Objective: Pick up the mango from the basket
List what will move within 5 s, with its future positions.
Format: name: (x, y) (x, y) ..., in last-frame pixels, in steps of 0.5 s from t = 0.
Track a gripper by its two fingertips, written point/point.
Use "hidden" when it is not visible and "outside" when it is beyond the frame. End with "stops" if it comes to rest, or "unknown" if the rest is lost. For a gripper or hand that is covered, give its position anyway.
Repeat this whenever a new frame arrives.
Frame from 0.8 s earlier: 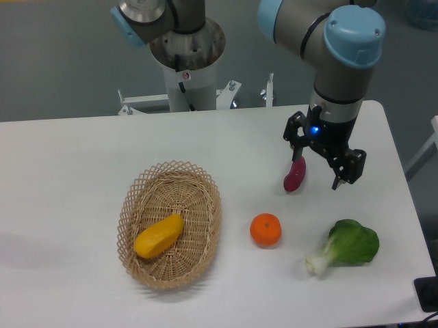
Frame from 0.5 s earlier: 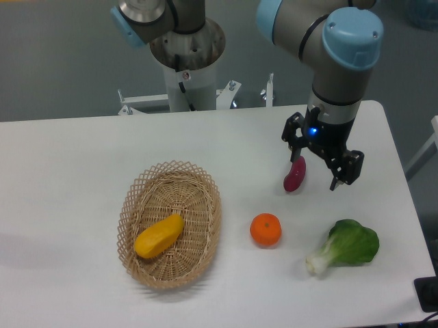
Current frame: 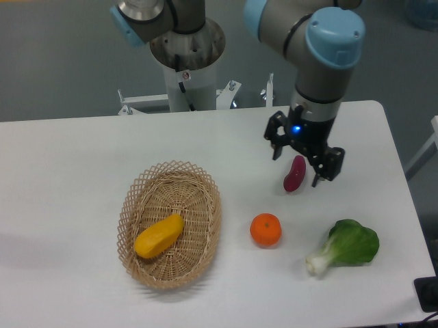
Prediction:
yellow mango: (159, 236) (159, 236) (159, 236) (159, 236) (159, 236) (159, 236) (158, 235) (158, 236) (180, 233) (233, 215) (287, 189)
gripper: (315, 182)/(279, 158) (258, 196)/(222, 177) (204, 224)/(171, 205) (179, 235)/(151, 213) (170, 239)/(145, 217) (167, 244)/(142, 222) (164, 244)/(147, 229) (161, 243)/(149, 232) (182, 242)/(167, 230) (246, 222)/(229, 209) (301, 193)/(284, 178)

